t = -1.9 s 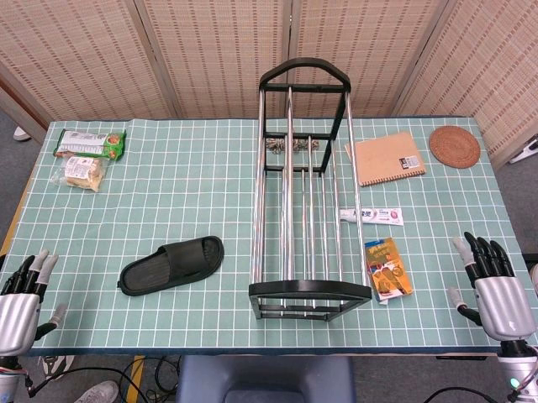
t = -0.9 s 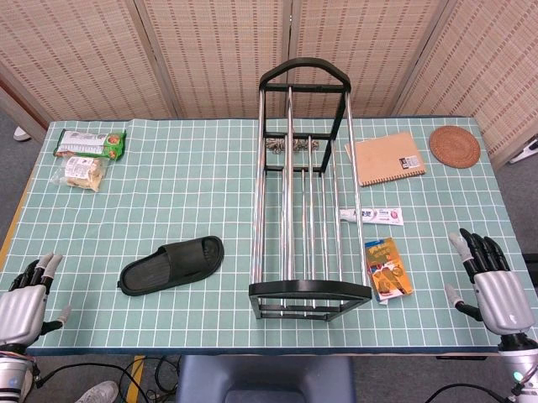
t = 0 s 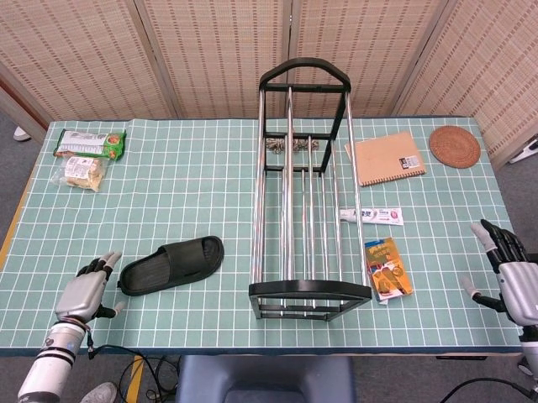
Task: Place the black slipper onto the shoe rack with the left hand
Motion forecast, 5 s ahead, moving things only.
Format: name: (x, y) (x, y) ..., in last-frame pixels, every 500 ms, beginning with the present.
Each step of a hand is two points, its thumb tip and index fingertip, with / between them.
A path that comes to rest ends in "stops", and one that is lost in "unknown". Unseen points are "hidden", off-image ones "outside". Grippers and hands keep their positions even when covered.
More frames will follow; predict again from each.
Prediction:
left robot hand: (124, 304)/(119, 254) (134, 296)/(131, 248) (129, 298)/(125, 249) (132, 296)/(129, 249) (140, 295)/(137, 248) (145, 297)/(143, 248) (148, 294)/(147, 247) (149, 293)/(149, 246) (150, 292)/(151, 248) stops

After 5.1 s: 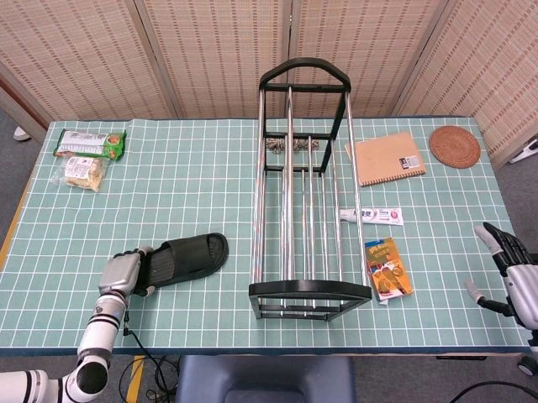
black slipper: (175, 261) (172, 264) (174, 264) (169, 251) (155, 242) (146, 237) (157, 238) (184, 241) (213, 238) (225, 233) (242, 235)
left robot hand: (152, 289)/(152, 249) (149, 291)/(150, 251) (147, 290)/(152, 249) (140, 277)/(146, 234) (124, 265)/(131, 222) (112, 263)/(120, 217) (118, 263)/(129, 213) (148, 264)/(161, 216) (177, 261)/(188, 214) (192, 256)/(202, 208) (207, 259)/(216, 212)
right robot hand: (468, 283)/(477, 228) (470, 280)/(481, 227) (465, 280)/(475, 225) (461, 280)/(472, 226) (461, 279)/(471, 226) (461, 279)/(469, 226) (461, 278)/(469, 226) (458, 279)/(467, 226) (454, 287)/(461, 234) (456, 290)/(461, 236) (457, 293)/(462, 238)

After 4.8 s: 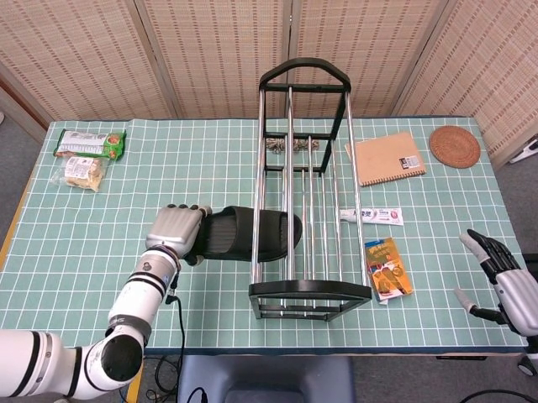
black slipper: (236, 234) (250, 236) (263, 237) (272, 240) (277, 242) (279, 242) stops
left robot hand: (202, 258)/(210, 211) (216, 260)/(225, 213) (228, 260)/(238, 212) (236, 262)/(246, 213) (241, 264)/(251, 216) (243, 264)/(252, 217) (240, 267)/(250, 217) (243, 268)/(251, 214) (244, 269)/(253, 209) (226, 263)/(237, 198) (185, 255)/(192, 188)

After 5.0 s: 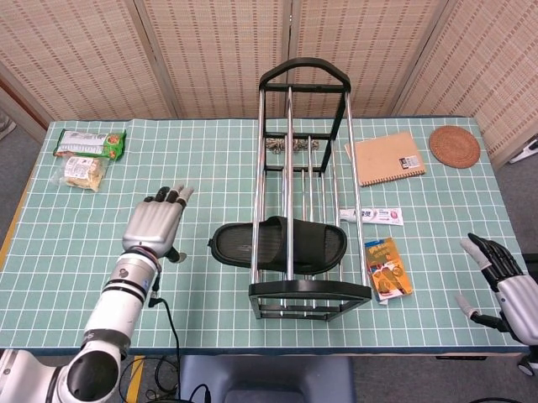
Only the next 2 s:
left robot hand: (185, 255)/(192, 188) (140, 250)/(145, 181) (89, 284)/(86, 222) (64, 307)/(54, 249) (64, 315)/(54, 257)
right robot hand: (459, 296)/(463, 241) (448, 299)/(451, 245) (455, 291)/(462, 239) (458, 286)/(467, 235) (459, 286)/(468, 237)

